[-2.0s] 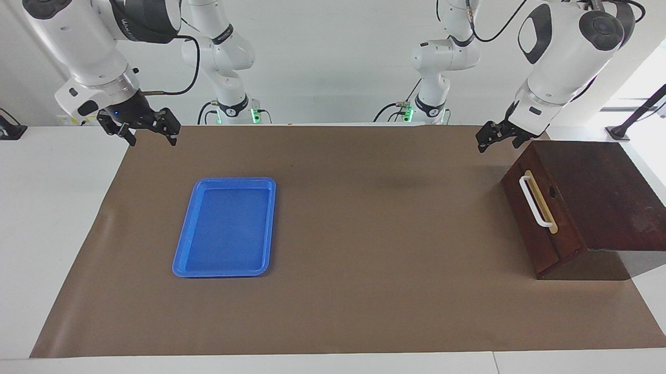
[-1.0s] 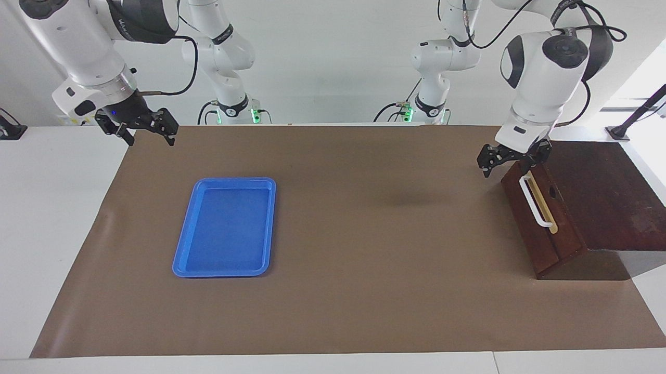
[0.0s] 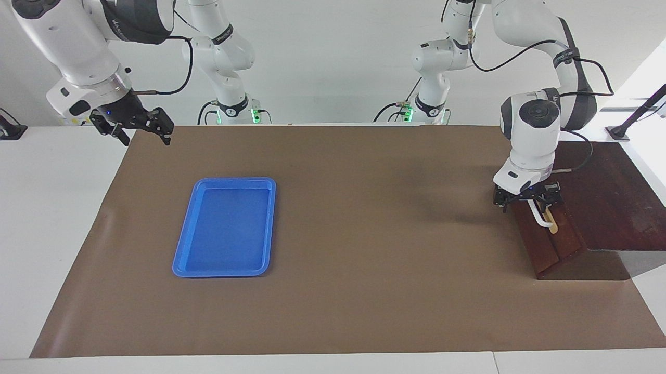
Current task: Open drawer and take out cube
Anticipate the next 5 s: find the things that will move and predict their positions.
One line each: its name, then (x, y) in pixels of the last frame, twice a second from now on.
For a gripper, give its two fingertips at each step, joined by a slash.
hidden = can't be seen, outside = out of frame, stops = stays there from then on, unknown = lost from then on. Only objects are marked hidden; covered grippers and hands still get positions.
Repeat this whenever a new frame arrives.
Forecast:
wooden drawer with white handle: (581, 207) (581, 207) (527, 206) (520, 205) stops
yellow cube: hidden hidden (510, 196) (504, 196) (504, 196) (504, 196) (504, 196) (504, 196) (509, 187) (440, 182) (390, 177)
robot's left gripper: (506, 210)/(541, 210) (501, 212)/(536, 211) (446, 212)/(478, 210) (439, 207)/(471, 204) (497, 196)/(524, 182) (524, 206)/(532, 183) (512, 210)/(515, 186) (512, 206)/(514, 192) (515, 194)/(515, 179) (447, 191)/(441, 175) (391, 182)/(382, 168)
robot's right gripper: (128, 143)/(166, 142) (126, 142)/(164, 142) (127, 142)/(165, 142) (128, 142)/(166, 142) (128, 143)/(167, 142) (130, 144)/(168, 142) (150, 142)/(186, 145) (191, 138)/(219, 147) (235, 145)/(256, 160) (284, 163)/(299, 181) (314, 166)/(324, 186)

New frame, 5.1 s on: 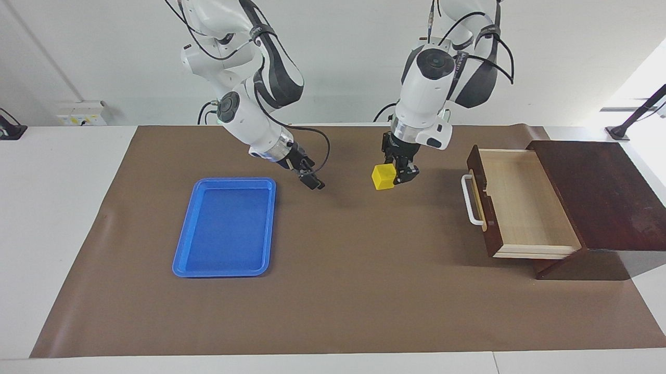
yellow cube: (384, 177) (359, 170) (349, 167) (349, 169) (350, 169) (350, 169) (350, 169) (350, 169) (349, 168) (350, 169) (339, 180)
robot's left gripper: (386, 182)/(377, 168) (362, 174)/(354, 161) (359, 175)/(351, 162) (359, 176)/(351, 163) (360, 176)/(352, 164) (360, 176)/(352, 164) (360, 176)/(352, 164) (360, 176)/(352, 163) (359, 175)/(351, 163) (360, 176)/(352, 163) (395, 192)/(381, 169)
robot's right gripper: (316, 166)/(325, 185) (320, 167)/(328, 188) (327, 170)/(332, 193) (333, 157)/(339, 179) (333, 155)/(339, 177) (335, 156)/(341, 178) (337, 159)/(342, 181) (341, 158)/(347, 179) (344, 166)/(347, 179) stops

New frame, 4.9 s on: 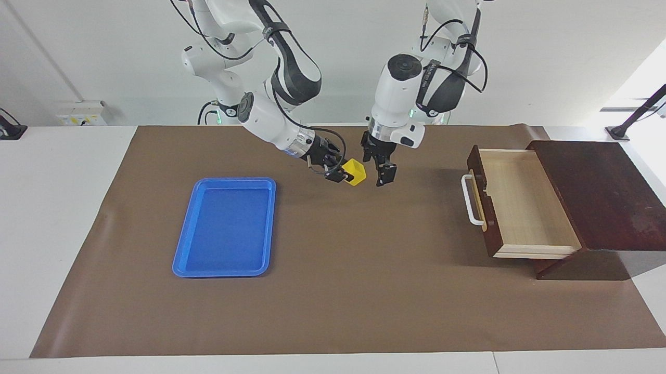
wooden drawer with white handle: (520, 205) (520, 205) (525, 205) (561, 206) (582, 206) stops
yellow cube: (354, 172) (299, 201) (262, 223) (249, 232) (248, 238) stops
robot's left gripper: (378, 185)/(365, 163) (449, 205)/(437, 181) (491, 210)/(481, 185) (526, 212)/(513, 188) (558, 211)/(543, 187) (520, 206)/(513, 180) (487, 161)/(512, 145) (471, 156)/(501, 146) (473, 153)/(503, 144) (470, 152)/(501, 144) (474, 150)/(507, 145)
robot's right gripper: (348, 166)/(351, 179) (310, 190)/(309, 205) (256, 215)/(251, 230) (243, 228)/(244, 244) (240, 229)/(242, 244) (253, 234)/(253, 250) (244, 232)/(244, 248) (244, 235)/(245, 250) (245, 237)/(246, 252) (242, 231)/(243, 255) (240, 229)/(241, 255)

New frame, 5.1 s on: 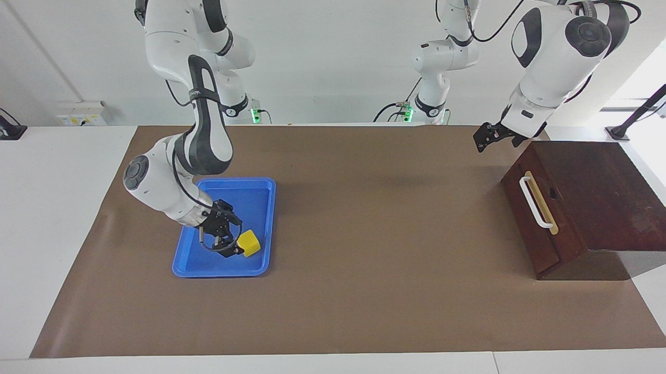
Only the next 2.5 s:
robot's left gripper: (480, 149)/(513, 144) (481, 146)/(513, 140) (487, 145)/(518, 141) (494, 149)/(527, 147) stops
robot's right gripper: (239, 226)/(241, 253) (228, 203)/(233, 229) (178, 173)/(204, 184) (138, 138)/(177, 138) (141, 147)/(180, 145) (146, 151)/(183, 150)

